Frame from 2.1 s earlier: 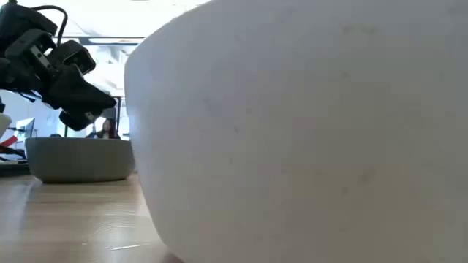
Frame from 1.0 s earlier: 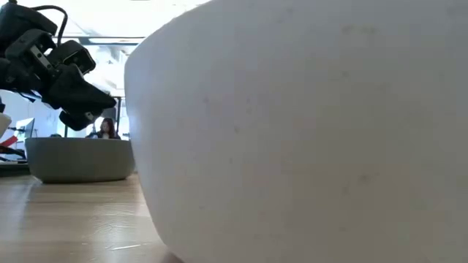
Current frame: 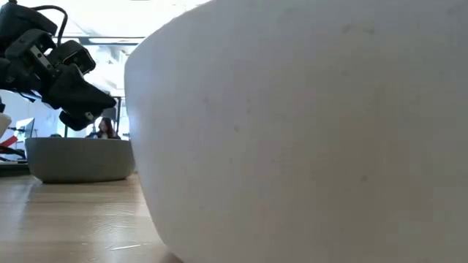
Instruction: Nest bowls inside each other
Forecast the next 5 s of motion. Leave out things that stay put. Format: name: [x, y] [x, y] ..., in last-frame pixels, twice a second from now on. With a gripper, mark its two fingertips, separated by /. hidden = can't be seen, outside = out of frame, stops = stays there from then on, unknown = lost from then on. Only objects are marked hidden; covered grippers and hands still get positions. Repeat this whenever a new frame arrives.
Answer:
robot's left gripper: [108, 112]/[108, 112] [109, 112]/[109, 112] [108, 112]/[108, 112] [109, 110]/[109, 110] [130, 44]/[130, 44] [132, 10]/[132, 10] outside [163, 44]/[163, 44] [156, 57]/[163, 57] [141, 104]/[159, 93] [140, 129]/[155, 123]
robot's right gripper: [349, 114]/[349, 115] [349, 114]/[349, 115] [344, 84]/[344, 85] [346, 54]/[346, 55] [354, 43]/[354, 44] outside outside [271, 1]/[271, 1] [273, 7]/[273, 8] stops

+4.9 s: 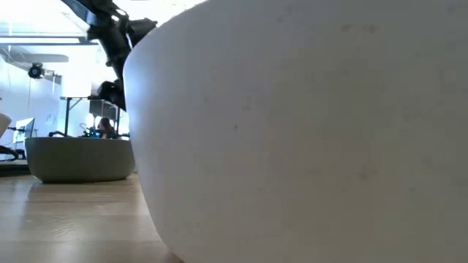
robot's left gripper: [142, 121]/[157, 114] [134, 154]/[147, 153] [145, 145]/[150, 145] [144, 152]/[146, 152] [145, 152]/[145, 152] [161, 126]/[161, 126] [204, 84]/[204, 84] [225, 105]/[225, 105] [238, 126]/[238, 126] [242, 137]/[242, 137] [240, 138]/[240, 138]
robot's right gripper: [270, 7]/[270, 7] [270, 7]/[270, 7] [270, 7]/[270, 7] [270, 7]/[270, 8] [270, 7]/[270, 8] [270, 7]/[270, 8] [270, 7]/[271, 8] [276, 13]/[277, 13] [297, 23]/[297, 24] stops

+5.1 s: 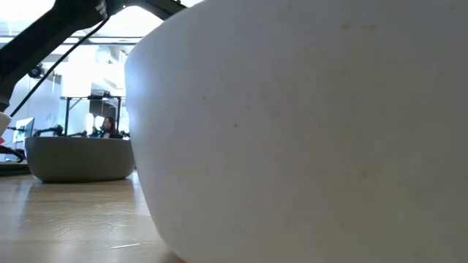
robot's left gripper: [240, 137]/[240, 137] [250, 108]/[253, 106] [251, 119]/[251, 119] [249, 135]/[249, 135] [251, 127]/[251, 127] [250, 84]/[250, 84] [217, 68]/[217, 68] [192, 57]/[192, 57] [193, 57]/[193, 57] stops
robot's right gripper: [299, 24]/[299, 25] [298, 24]/[299, 25] [298, 24]/[299, 25] [298, 25]/[299, 25] [299, 25]/[299, 25] [324, 72]/[325, 73] [319, 110]/[328, 115] [330, 156]/[339, 158] [330, 170]/[336, 170] [313, 152]/[313, 152] [313, 155]/[317, 156]

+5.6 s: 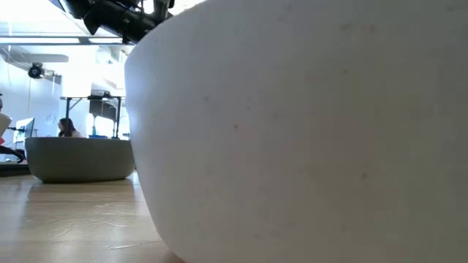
robot's left gripper: [196, 57]/[196, 57] [197, 55]/[197, 55] [197, 55]/[197, 55] [184, 60]/[184, 60] [154, 69]/[154, 69] [152, 68]/[152, 68] [156, 73]/[156, 73] [162, 66]/[162, 66] stops
robot's right gripper: [322, 172]/[327, 172] [314, 159]/[314, 159] [281, 98]/[281, 98] [250, 100]/[250, 100] [230, 133]/[230, 133] [229, 150]/[229, 150] [227, 124]/[231, 126] [210, 102]/[211, 102] [215, 125]/[215, 125] [217, 132]/[217, 132] [223, 140]/[223, 140]

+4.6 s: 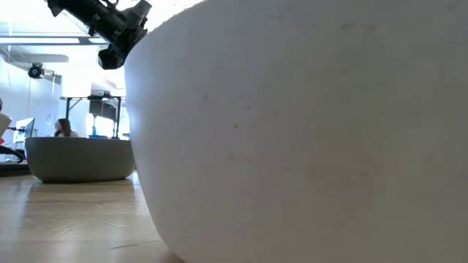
robot's left gripper: [162, 65]/[162, 65] [166, 67]/[166, 67] [168, 71]/[168, 71] [172, 76]/[172, 76] [185, 74]/[185, 74] [187, 73]/[187, 73] stops
robot's right gripper: [216, 129]/[216, 129] [221, 137]/[221, 137] [224, 106]/[224, 106] [277, 72]/[277, 72] [372, 101]/[372, 101] [428, 140]/[440, 143] [430, 164]/[445, 167] [404, 171]/[405, 171] [359, 151]/[359, 151] [285, 99]/[285, 99] [267, 117]/[267, 117]

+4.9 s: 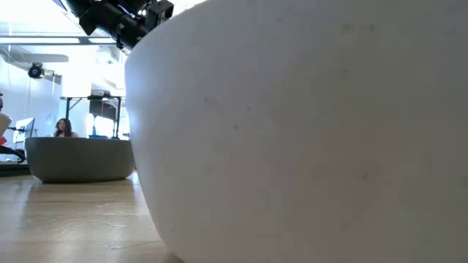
robot's left gripper: [189, 71]/[189, 71] [189, 71]/[189, 71] [189, 71]/[189, 71] [189, 71]/[189, 71] [189, 71]/[189, 71] [189, 71]/[189, 71] [189, 72]/[189, 72] [185, 68]/[185, 68] [149, 35]/[149, 35] [191, 8]/[191, 8] [213, 91]/[221, 60]
robot's right gripper: [272, 114]/[272, 114] [265, 131]/[265, 131] [270, 141]/[270, 141] [268, 137]/[273, 139] [268, 132]/[271, 132] [274, 142]/[274, 142] [269, 126]/[269, 126] [269, 90]/[269, 90] [298, 64]/[298, 64] [325, 80]/[325, 80] [345, 65]/[345, 65]

